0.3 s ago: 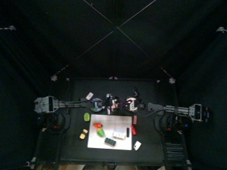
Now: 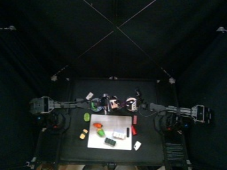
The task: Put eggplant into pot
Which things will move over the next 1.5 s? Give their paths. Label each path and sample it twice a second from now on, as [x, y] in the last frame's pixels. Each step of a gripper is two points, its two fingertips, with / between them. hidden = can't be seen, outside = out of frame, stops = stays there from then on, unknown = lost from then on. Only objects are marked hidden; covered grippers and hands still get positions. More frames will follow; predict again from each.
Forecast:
purple toy eggplant: [125, 104] [131, 104] [134, 105] [134, 105]
left gripper: [110, 108]/[110, 101] [102, 109]/[102, 102] [95, 109]/[95, 102] [92, 109]/[91, 102]
right gripper: [125, 106]/[125, 102] [130, 106]/[131, 102] [133, 107]/[134, 102] [133, 107]/[133, 103]

